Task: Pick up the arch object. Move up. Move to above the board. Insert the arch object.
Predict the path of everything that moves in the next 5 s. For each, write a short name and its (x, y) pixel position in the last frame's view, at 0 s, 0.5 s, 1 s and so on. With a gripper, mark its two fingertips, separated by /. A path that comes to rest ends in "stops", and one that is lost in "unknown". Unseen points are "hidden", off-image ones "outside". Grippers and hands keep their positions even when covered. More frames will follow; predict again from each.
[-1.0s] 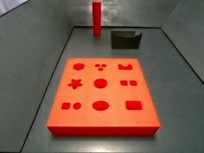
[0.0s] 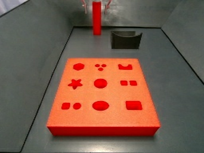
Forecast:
red arch peg: (97, 18) (97, 18) (96, 18) (95, 18) (95, 18) (95, 12) (94, 7) (94, 2) hidden hidden (95, 2)
gripper: (105, 14)/(88, 14) (105, 15)/(88, 14) (102, 13)/(92, 13) (100, 13)/(93, 13) (100, 13)/(92, 13) (100, 4)/(92, 3) outside outside outside outside outside

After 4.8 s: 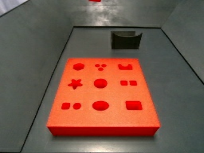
red arch peg: (95, 1) (95, 4) (98, 9) (102, 13) (106, 17) (116, 23) (124, 27) (132, 36) (131, 40) (131, 42) (132, 53)
gripper: outside outside outside outside outside (127, 12)/(110, 11) (134, 20)/(117, 19) (142, 30)/(126, 29) (145, 33)/(129, 33) (140, 37)/(125, 36) (141, 48)/(127, 47)

